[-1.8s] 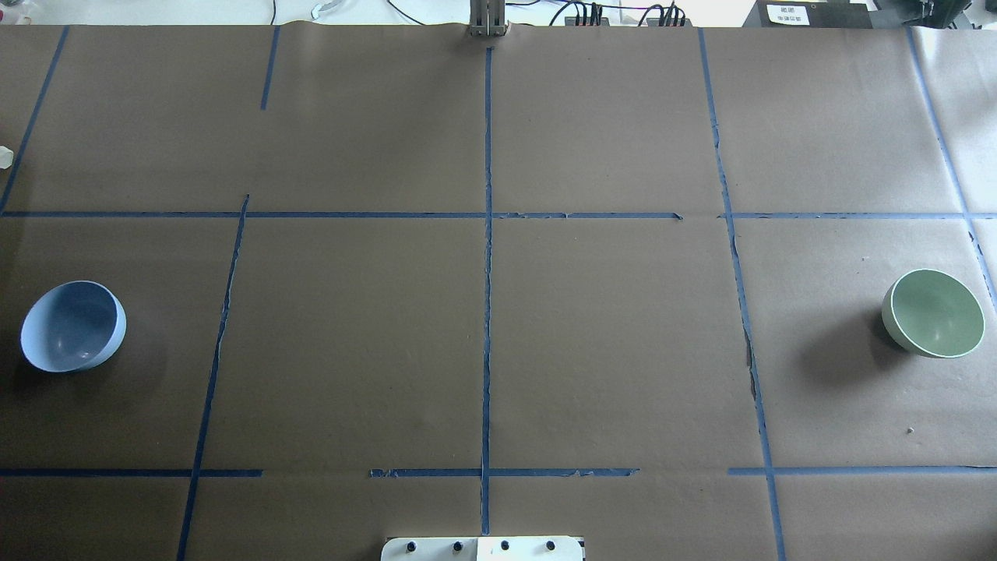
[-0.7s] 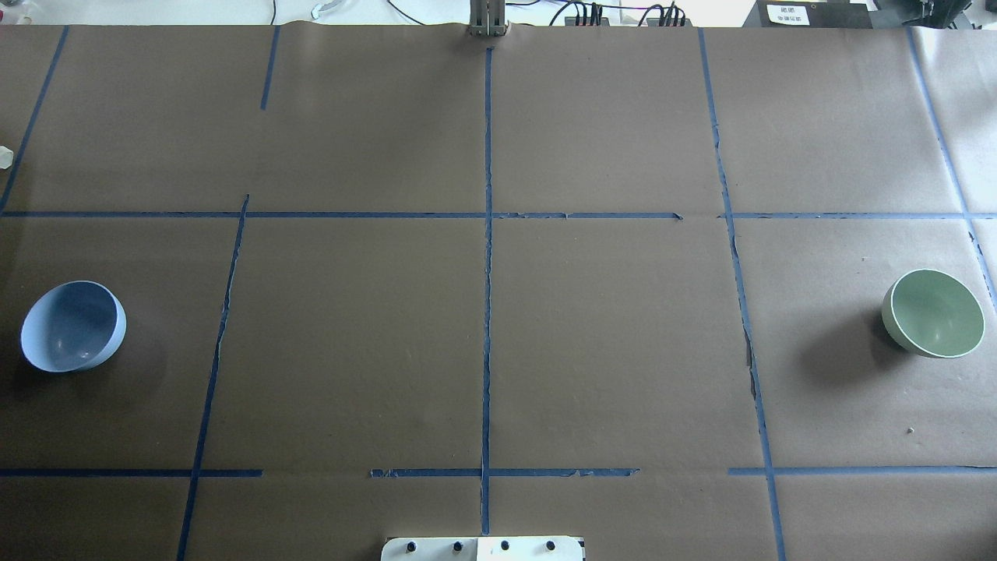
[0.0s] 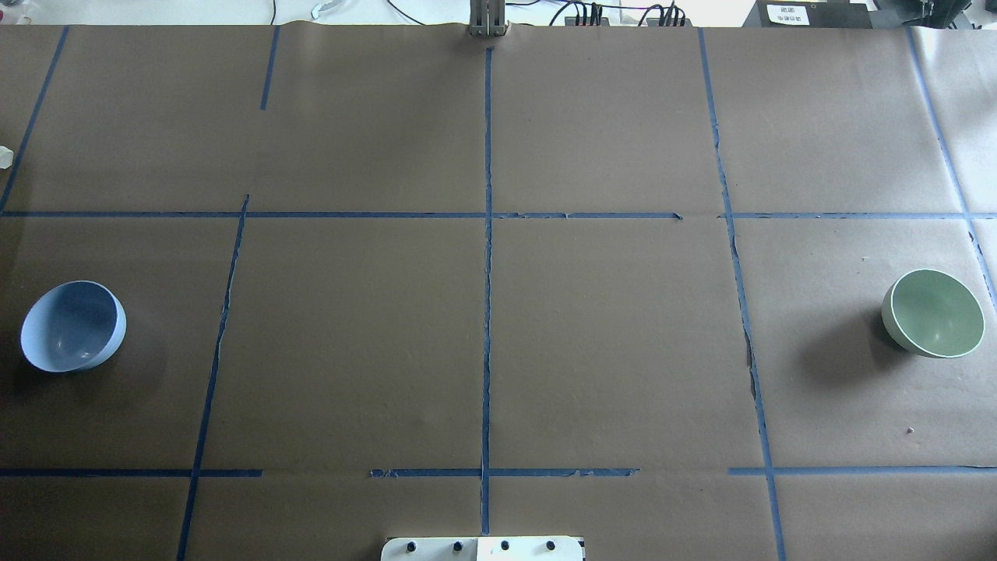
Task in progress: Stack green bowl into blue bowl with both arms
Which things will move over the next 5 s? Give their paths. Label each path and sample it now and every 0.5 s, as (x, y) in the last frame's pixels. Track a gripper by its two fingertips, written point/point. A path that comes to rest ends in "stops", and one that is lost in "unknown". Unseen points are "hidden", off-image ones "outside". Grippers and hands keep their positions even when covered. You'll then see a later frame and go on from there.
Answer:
blue bowl: (73, 327) (73, 327) (73, 327) (83, 326) (130, 299) (266, 247) (462, 269) (483, 291) (486, 302) stops
robot's left gripper: outside outside outside/(18, 316) (14, 334)/(59, 330) (88, 321)/(94, 320) (258, 250)/(260, 249) (424, 288)/(427, 287) (446, 307)/(449, 306) (448, 319)/(452, 318) (436, 298)/(478, 284) (382, 236)/(438, 211)
robot's right gripper: outside (990, 236)/outside (978, 243)/outside (972, 245)/outside (970, 246)/outside (970, 246)/outside (968, 246)/outside (968, 245)/outside (966, 245)/outside (957, 244)/outside (924, 248)/(969, 239)

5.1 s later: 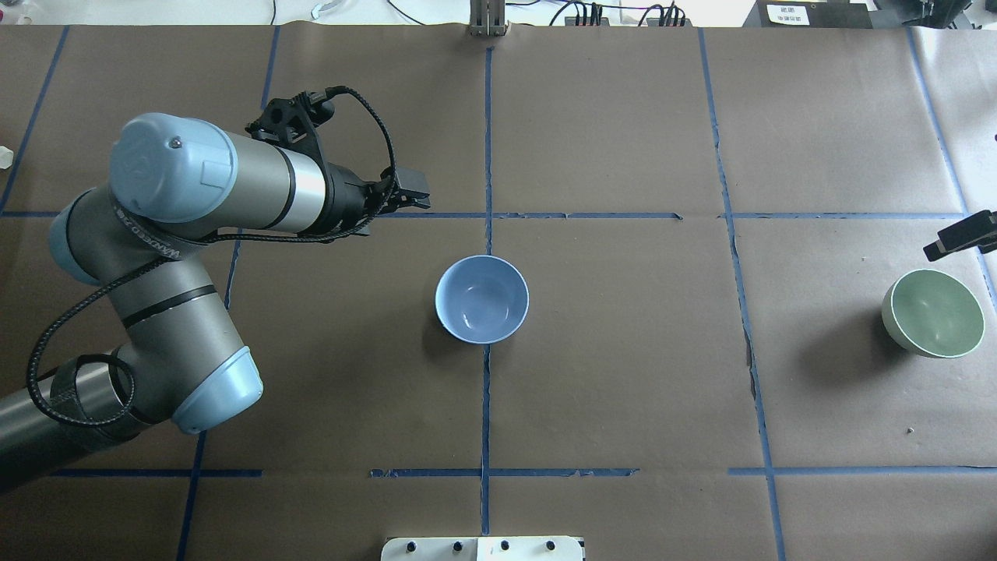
green bowl: (933, 313) (933, 313) (933, 313) (922, 309) (857, 286) (703, 266) (520, 275) (472, 292) (467, 296) (472, 291) (478, 291)
robot's left gripper: (373, 228)/(428, 203) (355, 220)/(409, 195) (353, 221)/(407, 196) (353, 222)/(407, 196) (355, 219)/(409, 193) (344, 186)/(399, 155) (338, 175)/(393, 143) stops
robot's right gripper: (922, 254)/(969, 247) (941, 291)/(994, 291) (922, 321)/(973, 320) (929, 329)/(948, 329) (871, 295)/(875, 296) (652, 278)/(656, 280) (505, 311)/(509, 313) (495, 319)/(499, 321) (498, 319)/(503, 322) (500, 313)/(505, 315) (503, 311)/(507, 313)

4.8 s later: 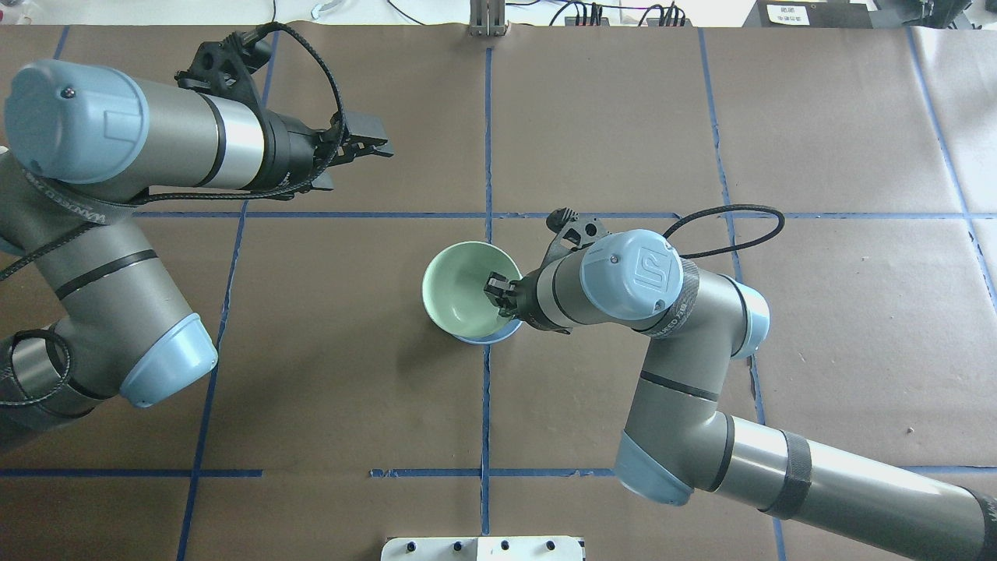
blue bowl: (481, 299) (489, 304) (512, 312) (520, 314) stops
green bowl: (472, 288) (487, 295) (514, 306) (522, 309) stops
robot's left gripper: (334, 180)/(388, 149) (333, 181)/(387, 150) (331, 185)/(385, 155) (321, 191)/(375, 162) (246, 219)/(303, 207) (53, 222)/(112, 230) outside outside outside outside outside
robot's right gripper: (501, 311)/(505, 313) (509, 312)/(521, 318) (548, 289)/(593, 313) (649, 250)/(701, 280) (879, 204)/(931, 220) outside outside outside outside outside outside

